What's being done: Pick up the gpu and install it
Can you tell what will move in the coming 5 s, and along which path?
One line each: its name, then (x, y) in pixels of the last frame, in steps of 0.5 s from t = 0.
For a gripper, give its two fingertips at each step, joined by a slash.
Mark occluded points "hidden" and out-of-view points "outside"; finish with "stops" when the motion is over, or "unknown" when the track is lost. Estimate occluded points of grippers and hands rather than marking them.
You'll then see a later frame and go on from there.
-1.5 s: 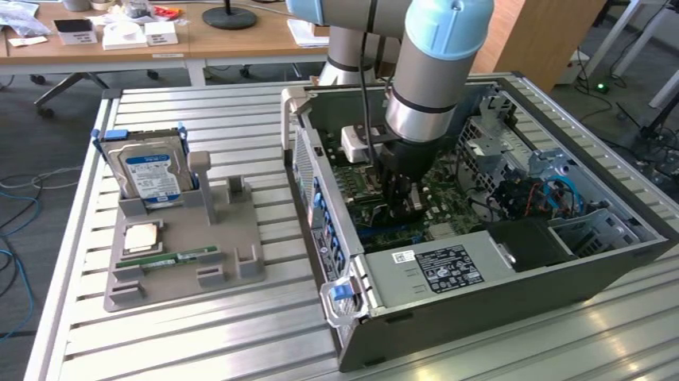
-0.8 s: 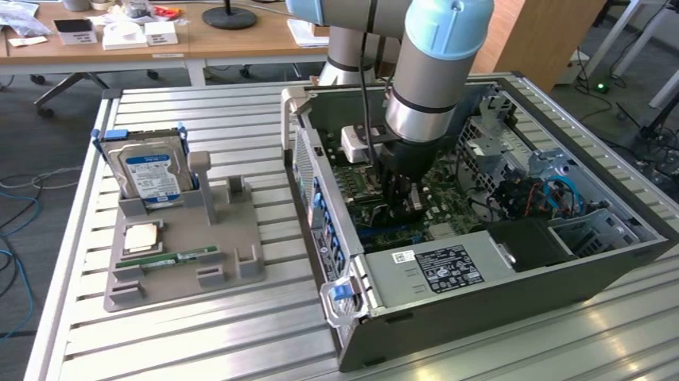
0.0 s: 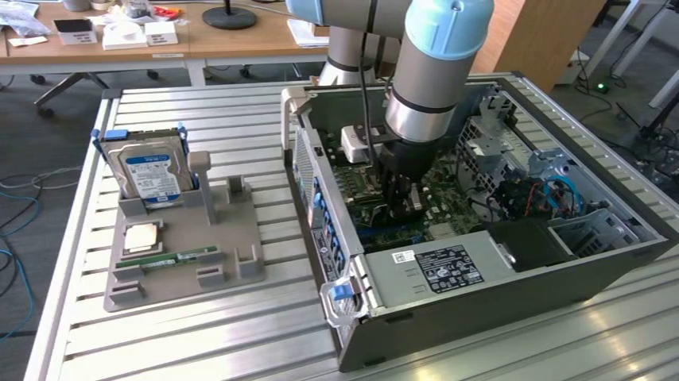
gripper: (384, 213)/(388, 221) (384, 213)/(388, 221) (384, 213)/(388, 221) (384, 212)/(388, 222) (382, 207)/(391, 226) (381, 201)/(393, 230) (380, 199)/(394, 231) (381, 198)/(395, 230) (382, 194)/(396, 226) (383, 190)/(398, 222) (384, 186)/(399, 218)

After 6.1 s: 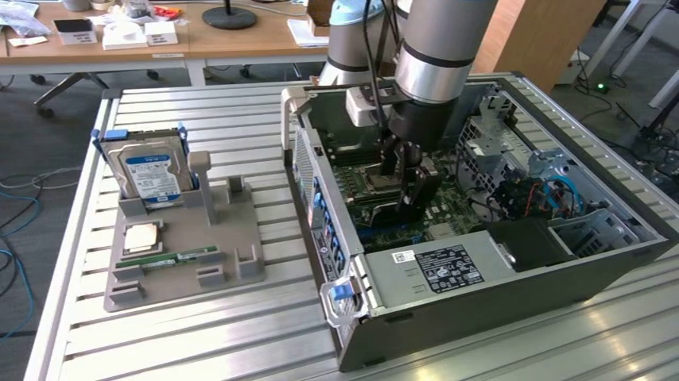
gripper: (387, 176)/(402, 208) (388, 172)/(404, 204) (389, 168)/(405, 200) (390, 164)/(407, 196) (391, 160)/(408, 193) (392, 157)/(410, 189) (394, 152)/(411, 185) (395, 148)/(413, 181) stops

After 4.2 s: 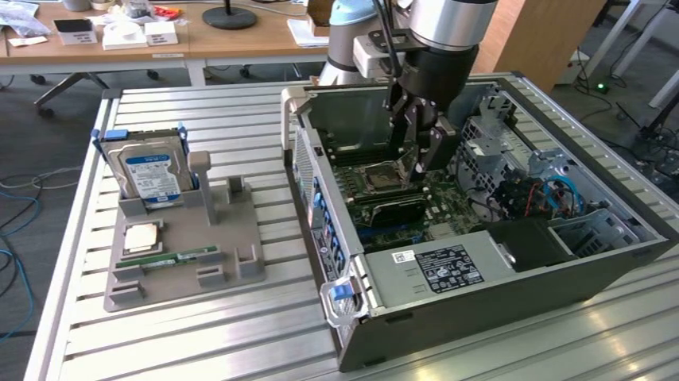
gripper: (395, 146)/(413, 179) (395, 146)/(413, 179) (396, 147)/(413, 179) (397, 153)/(410, 175) (400, 160)/(406, 171) (403, 164)/(403, 166) (403, 165)/(403, 165) (403, 165)/(403, 165) (402, 168)/(402, 169) (400, 173)/(401, 174) (399, 178)/(399, 178)

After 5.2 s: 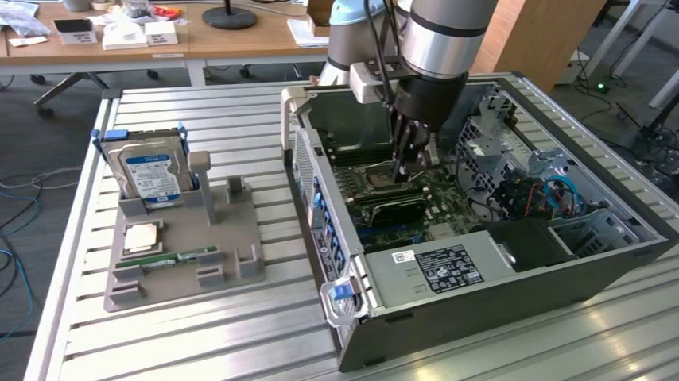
gripper: (398, 179)/(399, 180) (397, 183)/(397, 184) (396, 187)/(396, 187) (395, 189)/(395, 190) (395, 190)/(395, 190) (394, 190)/(394, 190) (393, 191)/(393, 191) (392, 194)/(392, 194) stops

